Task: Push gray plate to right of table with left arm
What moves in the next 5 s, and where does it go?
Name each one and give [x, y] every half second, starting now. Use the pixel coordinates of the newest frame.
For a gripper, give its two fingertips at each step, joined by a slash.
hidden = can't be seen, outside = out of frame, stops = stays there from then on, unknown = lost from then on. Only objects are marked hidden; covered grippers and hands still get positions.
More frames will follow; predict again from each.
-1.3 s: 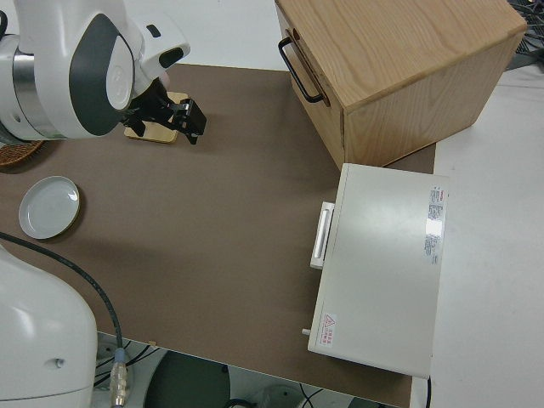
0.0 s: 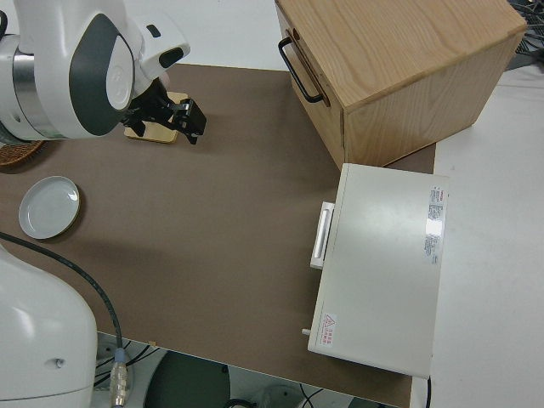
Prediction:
left gripper: outside outside outside outside outside outside outside [3, 190]/[0, 191] [8, 195]/[1, 196] [16, 205]/[2, 205] [24, 215]/[3, 215]

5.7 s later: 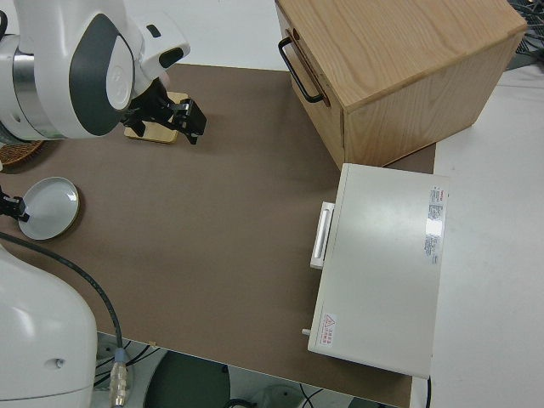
gray plate: [48, 208] [51, 210] [53, 212] [66, 216] [86, 222] [104, 227] [115, 229] [126, 231] [137, 232] [152, 234] [162, 237]
left gripper: [27, 218]/[23, 219] [28, 217]/[24, 219] [29, 216]/[26, 218] [42, 220]/[39, 222] [62, 227]/[58, 229] [79, 233]/[75, 236] [89, 235]/[86, 238] [100, 237]/[96, 239] [111, 239]/[108, 241] [124, 241]/[121, 244] [134, 244]/[130, 246]

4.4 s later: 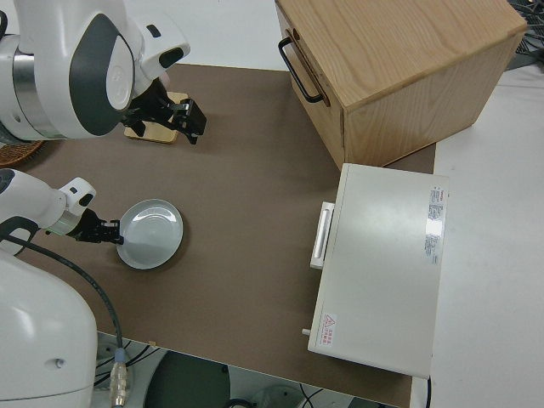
gray plate: [150, 234] [160, 237] [170, 239] [178, 243] stops
left gripper: [122, 241]/[119, 243] [132, 243]/[129, 246] [142, 246]/[138, 249] [150, 251]/[147, 253] [152, 252]/[139, 256] [142, 245]/[119, 250] [88, 205]/[67, 209] [35, 165]/[15, 168] [13, 155]/[1, 157] outside outside

